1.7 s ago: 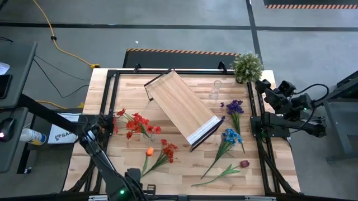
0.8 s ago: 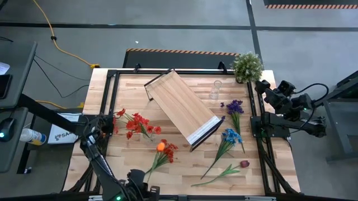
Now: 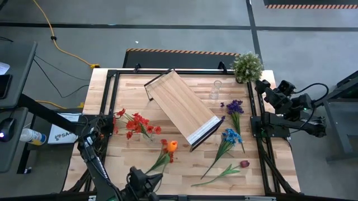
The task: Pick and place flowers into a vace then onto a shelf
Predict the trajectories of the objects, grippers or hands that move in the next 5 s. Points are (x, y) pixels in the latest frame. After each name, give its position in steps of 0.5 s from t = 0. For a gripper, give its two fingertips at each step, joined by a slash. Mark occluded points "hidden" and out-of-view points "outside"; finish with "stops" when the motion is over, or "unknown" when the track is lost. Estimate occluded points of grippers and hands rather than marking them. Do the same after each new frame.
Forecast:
orange tulip: (166, 163) (166, 162) (165, 161) (151, 138) (146, 134) (147, 132) (149, 131) stops
robot's left gripper: (162, 174)/(162, 174) (161, 168)/(161, 169) (155, 155)/(156, 156) (146, 138)/(147, 139) (146, 136)/(146, 137) (147, 138)/(147, 138) (150, 130)/(151, 131) stops
robot's right gripper: (264, 88)/(255, 80) (264, 88)/(255, 80) (264, 88)/(255, 80) (264, 86)/(255, 79) (263, 83)/(256, 76) (260, 84)/(253, 78) (259, 83)/(253, 77) (259, 84)/(253, 77) (257, 85)/(252, 78) stops

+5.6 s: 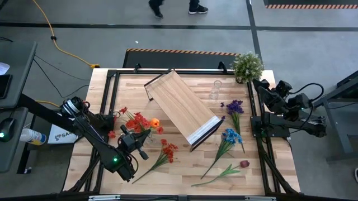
robot's left gripper: (150, 130)/(151, 130) (150, 130)/(151, 132) (150, 130)/(152, 132) (150, 131)/(152, 133) (150, 131)/(153, 135) (148, 132)/(155, 139) (148, 137)/(155, 147) (151, 131)/(159, 139) (155, 135)/(162, 143) (158, 138)/(165, 148) (159, 141)/(166, 151)

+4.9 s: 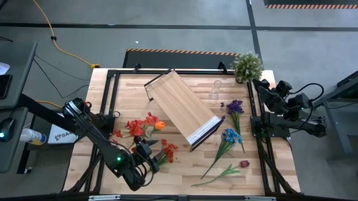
robot's left gripper: (159, 140)/(165, 150) (161, 145)/(167, 155) (161, 142)/(167, 153) (161, 143)/(167, 154) (164, 148)/(169, 158) (162, 144)/(168, 152) (165, 148)/(171, 155) (162, 141)/(168, 148) (166, 134)/(173, 140) (161, 131)/(168, 137) (158, 126)/(165, 133)

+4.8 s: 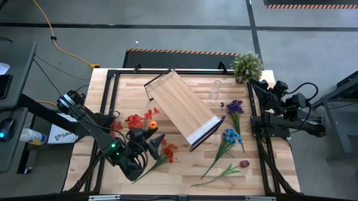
orange tulip: (150, 130) (150, 130) (150, 130) (151, 129) (152, 129) (152, 129) (152, 131) (152, 134) stops
bright red poppy bunch: (138, 124) (138, 125) (139, 125) (139, 125) (141, 124) (142, 123) (143, 124) (144, 126) (144, 126) (142, 130) (139, 133)
robot's left gripper: (158, 127)/(165, 134) (157, 126)/(164, 131) (158, 128)/(164, 131) (159, 129)/(164, 131) (166, 128)/(172, 130) (169, 133)/(175, 136) (170, 139)/(176, 144) (166, 144)/(172, 151) (166, 142)/(172, 151) (168, 148)/(174, 156) (168, 143)/(173, 151)

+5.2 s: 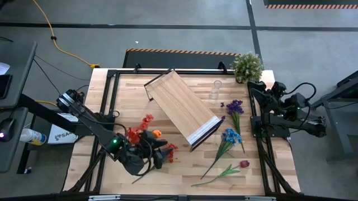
orange tulip: (153, 136) (156, 132) (156, 132) (156, 132) (156, 133) (156, 132) (156, 131) (155, 129) stops
bright red poppy bunch: (139, 133) (143, 128) (144, 128) (144, 128) (147, 130) (146, 129) (146, 128) (145, 126) stops
robot's left gripper: (168, 141)/(173, 149) (171, 137)/(178, 143) (172, 135)/(178, 141) (173, 134)/(179, 140) (174, 139)/(180, 145) (175, 137)/(181, 143) (174, 135)/(180, 141) (173, 130)/(180, 135) (173, 125)/(180, 130) (174, 127)/(181, 132) (177, 133)/(183, 139)
robot's right gripper: (250, 89)/(246, 82) (250, 89)/(246, 82) (250, 89)/(246, 81) (251, 88)/(247, 81) (247, 89)/(244, 83) (235, 99)/(230, 94) (229, 113)/(224, 107) (226, 114)/(222, 108) (220, 119)/(216, 114) (216, 128)/(213, 122) (218, 135)/(214, 128)

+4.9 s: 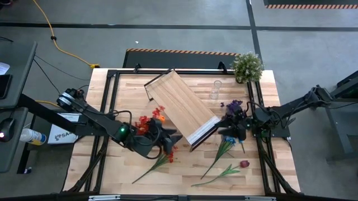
orange tulip: (155, 127) (157, 129) (156, 132) stops
bright red poppy bunch: (147, 124) (149, 127) (148, 130) (147, 131) (144, 131) (144, 131) (144, 131) (143, 131) (142, 132) stops
robot's left gripper: (177, 131)/(182, 136) (177, 140)/(181, 147) (174, 149)/(177, 156) (173, 148)/(176, 155) (170, 146)/(174, 153) (170, 146)/(174, 154) (170, 147)/(173, 155) (170, 146)/(173, 153) (169, 146)/(172, 154) (166, 151)/(169, 160) (167, 150)/(169, 159)
robot's right gripper: (217, 133)/(213, 126) (220, 139)/(215, 132) (221, 140)/(215, 133) stops

